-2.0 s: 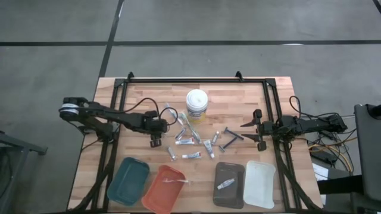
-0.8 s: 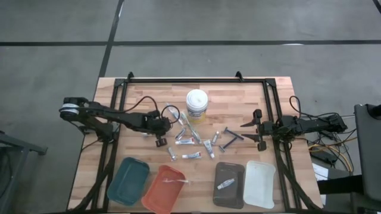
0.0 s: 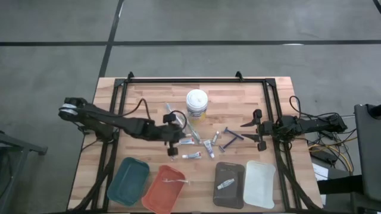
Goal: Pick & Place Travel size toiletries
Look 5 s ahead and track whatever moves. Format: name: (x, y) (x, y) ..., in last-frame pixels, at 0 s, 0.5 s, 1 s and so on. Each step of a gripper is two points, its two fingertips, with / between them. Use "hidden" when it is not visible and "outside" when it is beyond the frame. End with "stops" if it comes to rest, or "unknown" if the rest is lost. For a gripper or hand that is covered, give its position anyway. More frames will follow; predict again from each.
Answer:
white and blue toothbrush: (177, 135) (182, 152) (186, 163) (179, 181) (175, 189) (173, 185) (172, 178) stops
robot's left gripper: (185, 133)/(185, 135) (190, 149)/(190, 150) (194, 162)/(194, 163) (190, 180)/(190, 182) (182, 191)/(182, 192) (180, 183)/(180, 184) (179, 178)/(179, 179) (179, 172)/(179, 178) (177, 163)/(177, 170) (179, 139)/(181, 145) (178, 125)/(180, 131)

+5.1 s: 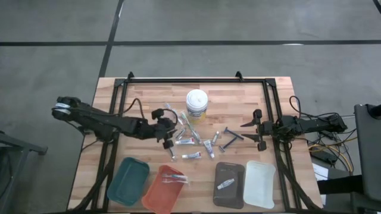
white and blue toothbrush: (174, 114) (174, 114) (174, 114) (175, 116) (176, 118) (175, 127) (177, 133) (179, 140) (177, 154) (175, 169) (173, 180)
robot's left gripper: (175, 123)/(177, 128) (173, 112)/(174, 117) (176, 112)/(177, 117) (177, 115)/(177, 119) (176, 121)/(176, 122) (177, 127)/(177, 128) (177, 131)/(177, 132) (181, 138)/(181, 139) (181, 149)/(181, 150) (179, 164)/(178, 165) (174, 180)/(173, 181)

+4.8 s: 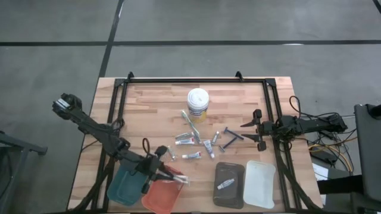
white and blue toothbrush: (174, 177) (172, 184) (175, 184) (176, 186) (174, 188) (171, 190) stops
robot's left gripper: (174, 176)/(174, 177) (176, 185)/(175, 186) (179, 186)/(179, 187) (182, 185)/(182, 186) (183, 182)/(183, 184) (181, 179)/(180, 184) (180, 171)/(179, 177) (184, 143)/(185, 148) (185, 126)/(186, 130) (188, 124)/(189, 128) (193, 122)/(193, 126)

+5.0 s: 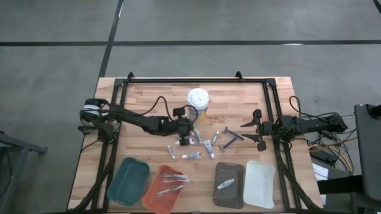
white and green toothbrush: (190, 123) (190, 123) (190, 124) (189, 124) (188, 123) (185, 123) (182, 143) (177, 154) (173, 162) (171, 166) (169, 171)
robot's left gripper: (193, 122)/(193, 126) (194, 120)/(196, 128) (192, 120)/(194, 128) (191, 123)/(192, 126) (191, 123)/(191, 123) (190, 122)/(190, 122) (186, 141)/(186, 141) (181, 154)/(181, 154) (177, 161)/(177, 161) (176, 163)/(176, 163) (173, 172)/(173, 172)

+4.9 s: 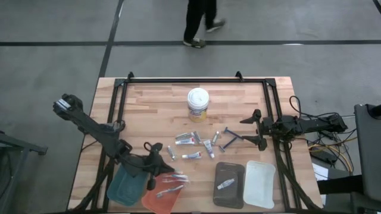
white and green toothbrush: (169, 169) (170, 179) (170, 187) (169, 186) (170, 183) stops
robot's left gripper: (174, 169)/(174, 169) (172, 178)/(172, 178) (175, 189)/(175, 189) (175, 187)/(174, 190) (174, 182)/(172, 188) (173, 176)/(171, 182) (178, 166)/(177, 172) (181, 158)/(181, 163) (184, 156)/(184, 162) (191, 148)/(191, 153) (184, 131)/(185, 135)

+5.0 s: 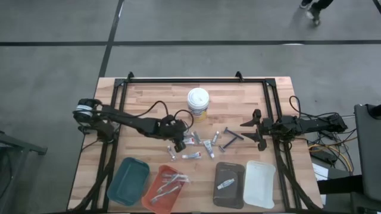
teal plastic bin: (128, 181) (128, 181) (128, 181) (128, 181) (128, 181) (128, 181) (128, 181) (129, 178) (136, 160) (140, 142) (143, 125)
robot's left gripper: (184, 131)/(185, 135) (182, 133)/(184, 137) (182, 131)/(182, 132) (181, 130)/(181, 131) (173, 141)/(173, 142) (148, 171)/(148, 173) (135, 174)/(135, 175) (132, 166)/(133, 167) (138, 150)/(138, 151) (141, 131)/(141, 132) (145, 116)/(146, 117)

